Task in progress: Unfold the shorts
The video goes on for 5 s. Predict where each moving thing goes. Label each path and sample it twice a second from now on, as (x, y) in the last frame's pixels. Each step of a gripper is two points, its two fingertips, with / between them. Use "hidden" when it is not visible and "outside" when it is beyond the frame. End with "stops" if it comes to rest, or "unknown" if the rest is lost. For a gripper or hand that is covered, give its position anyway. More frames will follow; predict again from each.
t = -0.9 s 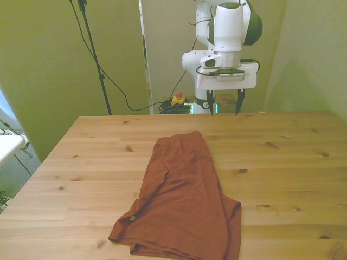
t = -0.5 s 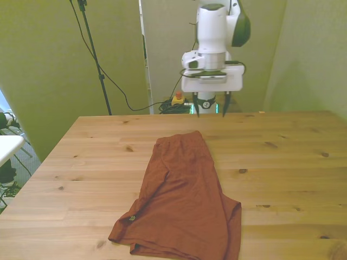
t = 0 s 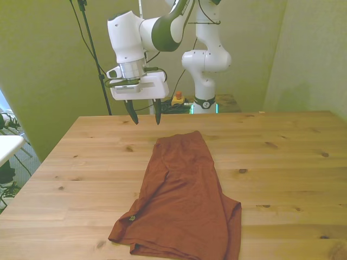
rust-orange shorts: (182, 201) (182, 201) (182, 201) (182, 201) (182, 201) (182, 201) (183, 201) (183, 201) (187, 199) (193, 196) (196, 195)
gripper: (138, 121)/(158, 122) (138, 133)/(155, 132) (140, 140)/(157, 137) (151, 143)/(168, 136) (153, 143)/(170, 136) (157, 142)/(167, 137) (160, 140)/(163, 139) (169, 130)/(169, 130) (216, 119)/(216, 118) (249, 121)/(249, 121) (244, 123)/(253, 118)

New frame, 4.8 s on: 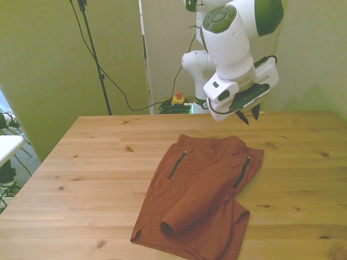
rust-orange shorts: (196, 195) (196, 195) (196, 195) (196, 195) (196, 195) (196, 195) (196, 195) (201, 196) (212, 199) (226, 202) (227, 203)
gripper: (249, 121)/(252, 119) (202, 153)/(221, 149) (157, 192)/(187, 202) (159, 205)/(186, 221) (165, 214)/(186, 226) (170, 217)/(180, 223) (182, 221)/(182, 221) (247, 213)/(247, 213) (308, 203)/(308, 203) (319, 220)/(319, 220) (304, 209)/(322, 212)

